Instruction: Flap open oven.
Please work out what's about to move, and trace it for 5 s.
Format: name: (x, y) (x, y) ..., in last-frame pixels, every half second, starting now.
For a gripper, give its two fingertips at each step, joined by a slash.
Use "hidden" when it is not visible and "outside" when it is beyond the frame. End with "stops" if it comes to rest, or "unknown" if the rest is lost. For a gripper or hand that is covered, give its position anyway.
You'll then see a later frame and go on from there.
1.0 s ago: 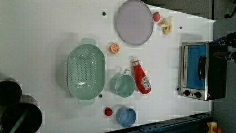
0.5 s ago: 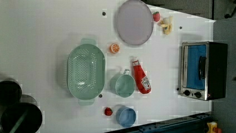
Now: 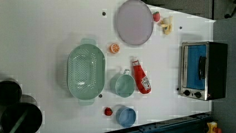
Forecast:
blue oven door with black handle: (196, 68) (196, 68) (196, 68) (196, 68) (196, 68) (196, 68) (196, 68) (196, 68) (194, 67) (190, 67) (182, 66)
robot gripper: outside (220, 86)/(222, 84) (219, 83)/(220, 81) (217, 78)/(218, 77) (210, 72)/(212, 72) (205, 70)/(207, 70) (202, 69)/(204, 69) (202, 70)/(204, 70) (197, 69)/(199, 69) (185, 68)/(188, 68) (172, 67)/(174, 67)

